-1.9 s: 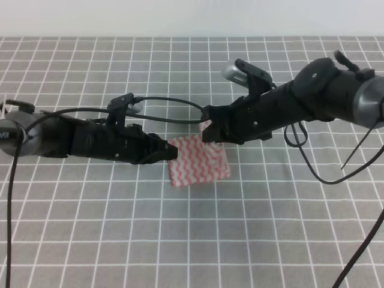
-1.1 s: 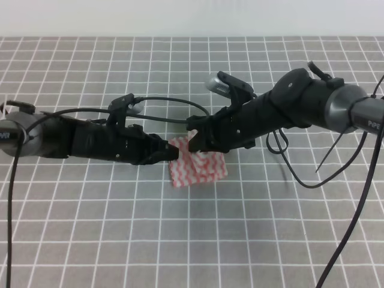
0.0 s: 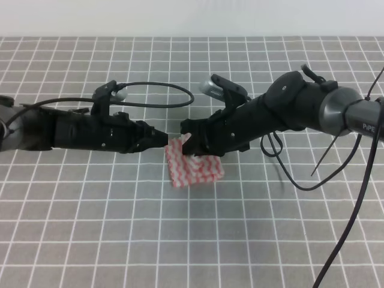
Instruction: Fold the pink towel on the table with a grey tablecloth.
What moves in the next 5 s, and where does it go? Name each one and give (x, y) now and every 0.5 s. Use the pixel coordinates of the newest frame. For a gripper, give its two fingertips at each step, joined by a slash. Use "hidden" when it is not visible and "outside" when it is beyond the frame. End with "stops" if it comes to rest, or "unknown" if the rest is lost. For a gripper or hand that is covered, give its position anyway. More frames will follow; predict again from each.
left gripper: (167, 142)/(167, 136) (173, 143)/(173, 137) (192, 152)/(193, 145) (194, 166)/(196, 160) (187, 172)/(189, 166) (184, 167)/(186, 161) (177, 138)/(179, 131) (175, 133)/(176, 124) (174, 145)/(176, 132) (180, 126)/(181, 118) (175, 125)/(176, 117)
right gripper: (183, 150)/(181, 126) (181, 151)/(183, 126) (199, 156)/(195, 128) (210, 162)/(204, 133) (211, 170)/(204, 142) (210, 166)/(203, 137) (206, 147)/(199, 120) (202, 136)/(197, 111) (204, 140)/(199, 117) (210, 132)/(205, 108) (206, 135)/(202, 109)

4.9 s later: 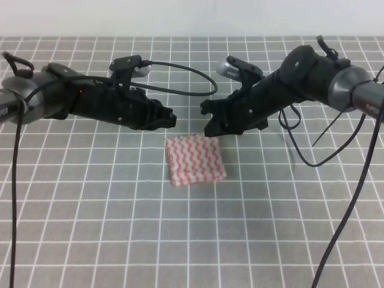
left gripper: (175, 124)/(175, 117) (177, 126)/(178, 119) (178, 127)/(179, 120) (145, 118)/(145, 103) (94, 118)/(91, 89) outside outside outside outside outside outside
right gripper: (205, 133)/(201, 107) (211, 141)/(204, 113) (215, 140)/(207, 111) (235, 121)/(226, 95) (266, 107)/(256, 85) (352, 149)/(338, 130) outside outside outside outside outside

